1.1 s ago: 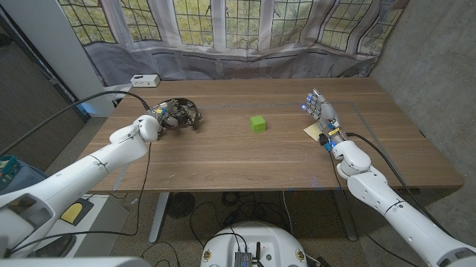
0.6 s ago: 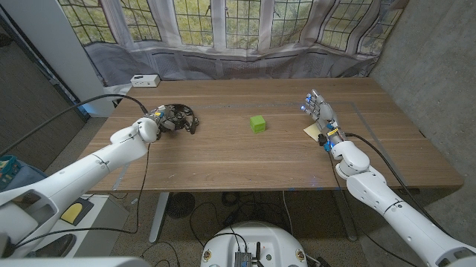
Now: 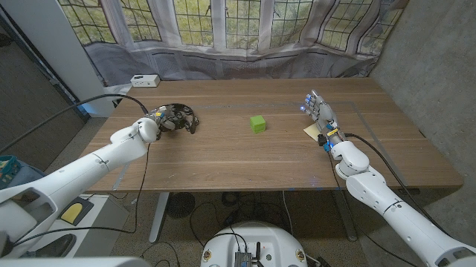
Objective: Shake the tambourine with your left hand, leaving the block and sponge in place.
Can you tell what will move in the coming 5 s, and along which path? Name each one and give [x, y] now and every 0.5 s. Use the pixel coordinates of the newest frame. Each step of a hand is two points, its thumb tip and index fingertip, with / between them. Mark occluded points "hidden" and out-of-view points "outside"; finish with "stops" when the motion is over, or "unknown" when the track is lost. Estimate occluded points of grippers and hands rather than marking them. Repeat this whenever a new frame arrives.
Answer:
left robot hand: [173, 128]/[176, 119] [176, 127]/[177, 118] [178, 127]/[178, 119] [181, 127]/[178, 118] [181, 126]/[178, 117] [180, 123]/[175, 114] [181, 117]/[175, 107] [184, 106]/[177, 98] [190, 96]/[181, 89] [199, 88]/[191, 82] [204, 82]/[200, 79]

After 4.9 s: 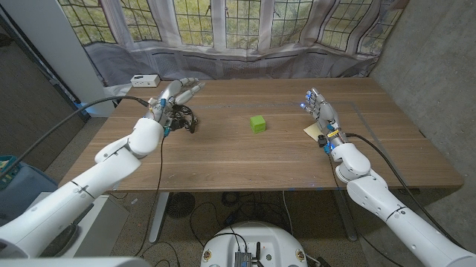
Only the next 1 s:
left robot hand: [204, 84]/[198, 80] [205, 79]/[207, 75] [207, 78]/[208, 73]

